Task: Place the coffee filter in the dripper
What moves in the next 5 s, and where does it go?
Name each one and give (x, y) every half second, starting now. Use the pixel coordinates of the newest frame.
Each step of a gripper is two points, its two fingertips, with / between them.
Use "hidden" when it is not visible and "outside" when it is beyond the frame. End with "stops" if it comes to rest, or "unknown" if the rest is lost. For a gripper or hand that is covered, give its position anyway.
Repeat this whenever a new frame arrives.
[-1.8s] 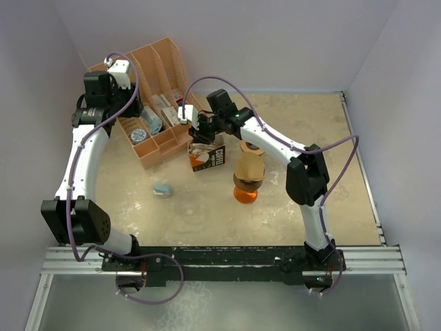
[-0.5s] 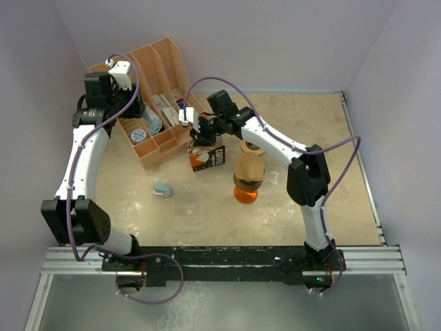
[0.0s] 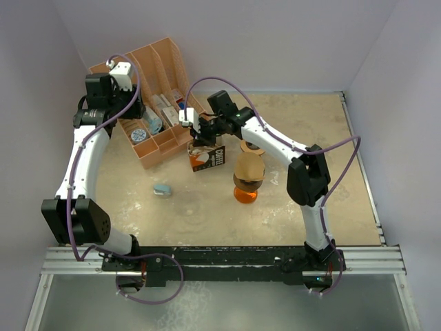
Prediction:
white paper coffee filter: (205, 148) (204, 148) (205, 141) (207, 134) (208, 132) (210, 130) (213, 129) (216, 127) (220, 124) (229, 119) (233, 116)
robot's left gripper: (134, 107)/(145, 108) (135, 108)/(146, 109) (151, 116)/(161, 120) (180, 130)/(186, 140) (190, 127)/(195, 138) (201, 131)/(203, 135) (207, 135)/(207, 136) (212, 128)/(212, 129) (215, 119)/(216, 119) (221, 116)/(222, 116) (226, 115)/(226, 115)
robot's right gripper: (193, 145)/(193, 145) (191, 142)/(191, 142) (196, 130)/(196, 130) (202, 120)/(202, 120) (204, 118)/(204, 117) (206, 115)/(206, 115) (209, 111)/(209, 111) (212, 108)/(212, 108) (220, 99)/(220, 99) (227, 95)/(227, 95) (232, 93)/(232, 93)

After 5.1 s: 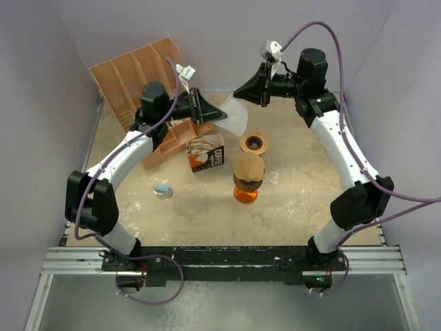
white paper coffee filter: (234, 116) (236, 117) (237, 116) (238, 115) (239, 119) (241, 123) (242, 127) stops
robot's left gripper: (226, 114)/(226, 114) (230, 112)/(230, 112) (232, 110)/(232, 110) (232, 108)/(232, 108) (232, 114)/(232, 113) (235, 116)/(235, 116) (237, 120)/(237, 119) stops
robot's right gripper: (233, 93)/(233, 93) (236, 92)/(236, 92) (239, 93)/(240, 89) (247, 92)/(251, 82) (253, 109)/(255, 99) (253, 113)/(253, 107) (254, 114)/(254, 109) stops

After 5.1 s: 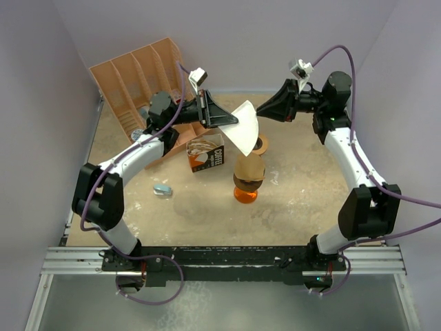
robot's right gripper: (257, 112)/(256, 110) (257, 112)/(257, 109) (259, 119)/(259, 111) (260, 121)/(260, 115) (261, 120)/(260, 112) (261, 116)/(260, 106) (257, 112)/(257, 105) (255, 113)/(255, 106) (255, 112)/(254, 106) (254, 117)/(254, 111) (253, 118)/(253, 111)

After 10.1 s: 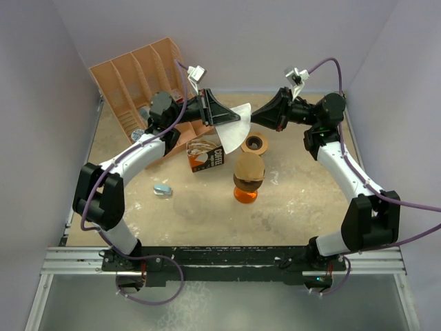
white paper coffee filter: (234, 127) (244, 120) (252, 112) (260, 104) (262, 102) (263, 101) (262, 102) (261, 102) (256, 107) (238, 129) (266, 138)
robot's left gripper: (240, 117)/(240, 117) (232, 109)/(235, 109) (235, 93)/(247, 99) (248, 97)/(263, 108) (243, 92)/(260, 104) (245, 91)/(262, 103) (246, 92)/(259, 101) (247, 90)/(258, 97) (252, 95)/(253, 96) (237, 104)/(238, 104) (234, 122)/(234, 122)
robot's right gripper: (247, 117)/(247, 117) (258, 109)/(258, 109) (275, 72)/(275, 72) (274, 76)/(274, 76) (272, 81)/(272, 81) (271, 83)/(271, 83) (271, 84)/(271, 84) (270, 87)/(270, 87) (270, 90)/(270, 90) (262, 109)/(268, 100) (268, 116)/(277, 103)

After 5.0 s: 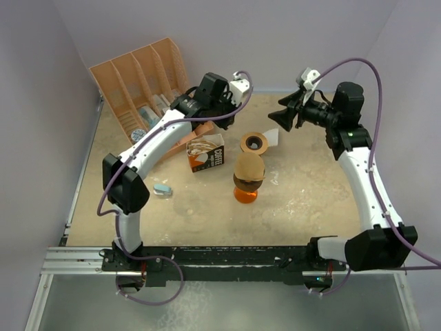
white paper coffee filter: (269, 139) (269, 143) (269, 144) (269, 144) (270, 146) (276, 149) (286, 116) (274, 75) (265, 93) (258, 107) (255, 109)
robot's left gripper: (232, 121)/(233, 122) (213, 108)/(217, 111) (212, 107)/(218, 111) (211, 106)/(217, 110) (210, 105)/(216, 109) (210, 106)/(216, 110) (218, 107)/(223, 111) (243, 96)/(250, 98) (238, 102)/(245, 109) (248, 112)/(250, 115) (248, 113)/(248, 114)
robot's right gripper: (269, 114)/(278, 101) (274, 115)/(287, 110) (267, 131)/(284, 125) (263, 141)/(277, 135) (266, 142)/(273, 139) (276, 144)/(278, 143) (291, 102)/(292, 102) (279, 65)/(280, 63) (271, 90)/(272, 88) (259, 101)/(259, 99) (256, 105)/(260, 94)

